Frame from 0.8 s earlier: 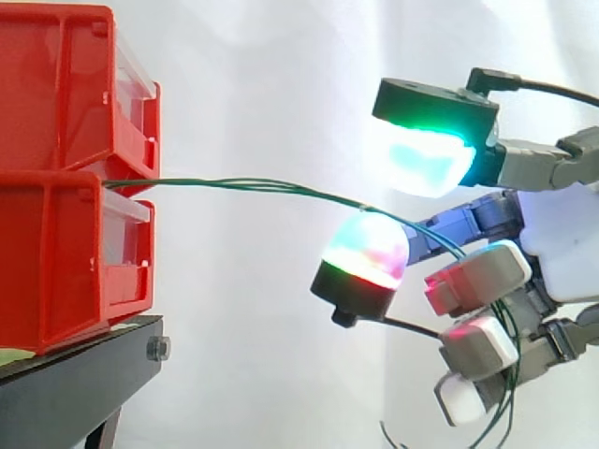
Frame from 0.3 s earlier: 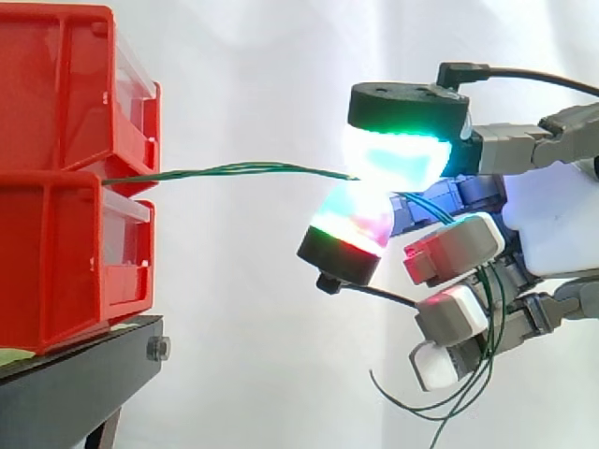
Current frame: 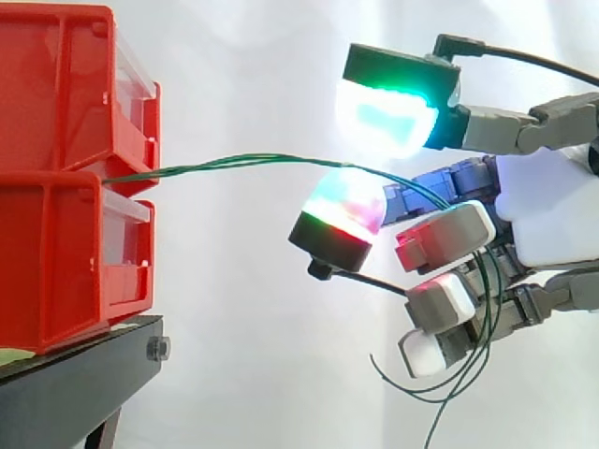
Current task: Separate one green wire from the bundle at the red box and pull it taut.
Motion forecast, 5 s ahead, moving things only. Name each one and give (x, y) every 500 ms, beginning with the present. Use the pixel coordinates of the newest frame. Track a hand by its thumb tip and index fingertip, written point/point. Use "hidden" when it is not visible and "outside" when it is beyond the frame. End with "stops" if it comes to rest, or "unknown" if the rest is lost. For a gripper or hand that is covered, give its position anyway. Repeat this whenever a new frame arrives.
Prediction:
green wire: (379, 174) (351, 148) (360, 144) (354, 183) (349, 221) (345, 244) (344, 239) (343, 236) (351, 237) (356, 239) (358, 239)
green wire bundle: (374, 173) (346, 147) (356, 143) (350, 181) (344, 220) (340, 242) (339, 237) (337, 235) (341, 236) (343, 235) (342, 240)
five-fingered robot hand: (358, 133)/(354, 181) (335, 129)/(337, 152) (339, 116)/(334, 151) (333, 145)/(329, 187) (326, 174)/(323, 224) (328, 197)/(324, 246) (326, 202)/(322, 240) (324, 211)/(320, 235) (326, 209)/(320, 232) (327, 209)/(323, 231) (328, 219)/(325, 233)

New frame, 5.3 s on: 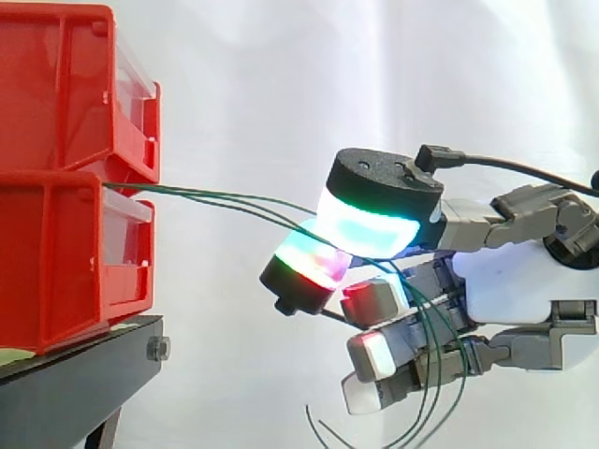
green wire: (360, 238) (359, 232) (358, 229) (358, 234) (360, 239) (358, 236) (350, 226) (350, 268) (354, 284) stops
green wire bundle: (341, 250) (342, 240) (341, 237) (341, 240) (341, 241) (334, 241) (283, 266) (267, 284) (271, 287) stops
five-fingered robot hand: (332, 231)/(324, 235) (324, 189)/(325, 227) (321, 202)/(324, 224) (324, 201)/(323, 228) (326, 202)/(326, 231) (325, 206)/(325, 225) (328, 201)/(324, 219) (342, 253)/(343, 272) (347, 270)/(349, 289) stops

